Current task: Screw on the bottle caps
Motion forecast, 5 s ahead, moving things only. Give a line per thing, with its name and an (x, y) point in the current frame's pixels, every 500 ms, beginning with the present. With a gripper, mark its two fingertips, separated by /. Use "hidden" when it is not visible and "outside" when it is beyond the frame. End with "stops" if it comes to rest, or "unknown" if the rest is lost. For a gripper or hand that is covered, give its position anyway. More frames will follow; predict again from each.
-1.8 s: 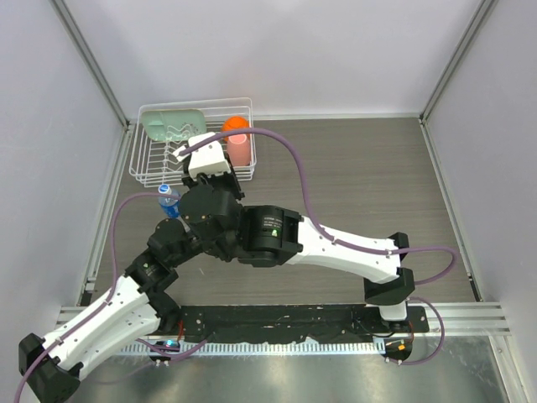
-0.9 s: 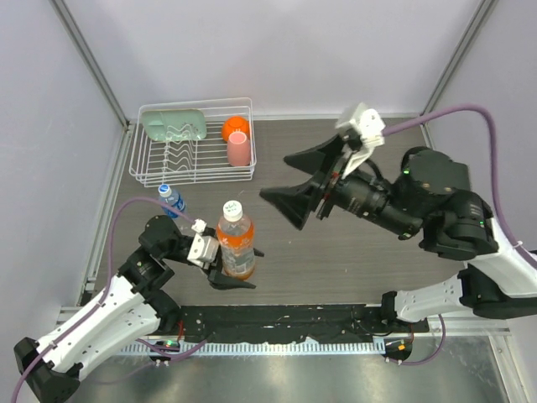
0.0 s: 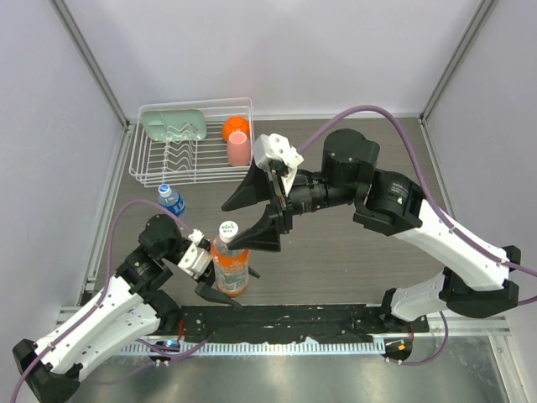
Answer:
orange-labelled bottle with white cap: (231, 261) (231, 261) (232, 259) (233, 249) (235, 222) hidden (237, 216) (237, 237) (232, 252) stops
robot's left gripper: (258, 278)/(243, 305) (258, 277)/(245, 303) (259, 275)/(246, 302) (261, 262)/(253, 290) (258, 233)/(261, 259) (248, 230)/(257, 251) (250, 225)/(258, 248) (262, 250)/(258, 277) (261, 266)/(250, 294) stops
robot's right gripper: (229, 246)/(223, 210) (227, 240)/(222, 217) (226, 235)/(222, 222) (224, 225)/(223, 212) (216, 193)/(226, 183) (225, 174)/(239, 171) (207, 188)/(243, 168) (251, 225)/(263, 186) (243, 240)/(240, 195) (229, 233)/(225, 198) (231, 230)/(227, 205)

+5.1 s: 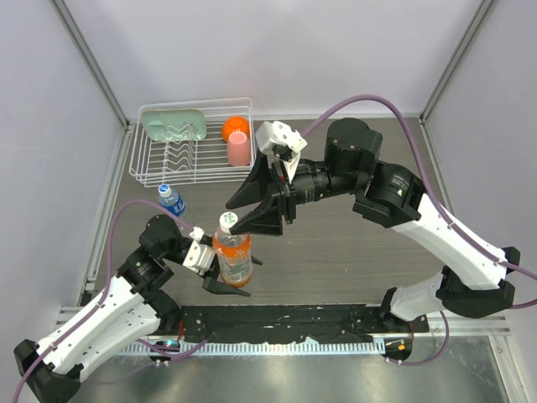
orange-labelled bottle with white cap: (232, 252) (232, 251) (233, 248) (232, 233) (229, 228) (233, 230) (236, 229) (246, 214) (228, 214) (221, 216) (221, 219)
robot's left gripper: (261, 266)/(251, 293) (261, 264)/(252, 292) (261, 260)/(253, 288) (258, 235)/(259, 262) (254, 226)/(259, 253) (255, 230)/(259, 257) (255, 231)/(259, 256) (232, 223)/(244, 258) (177, 205)/(206, 230) (168, 205)/(200, 224) (170, 204)/(202, 223)
robot's right gripper: (231, 230)/(227, 206) (226, 228)/(222, 211) (224, 226)/(221, 213) (220, 209)/(221, 198) (208, 209)/(212, 197) (203, 214)/(209, 199) (208, 206)/(214, 193) (220, 185)/(228, 175) (207, 184)/(215, 177) (203, 188)/(211, 182) (202, 191)/(211, 185)

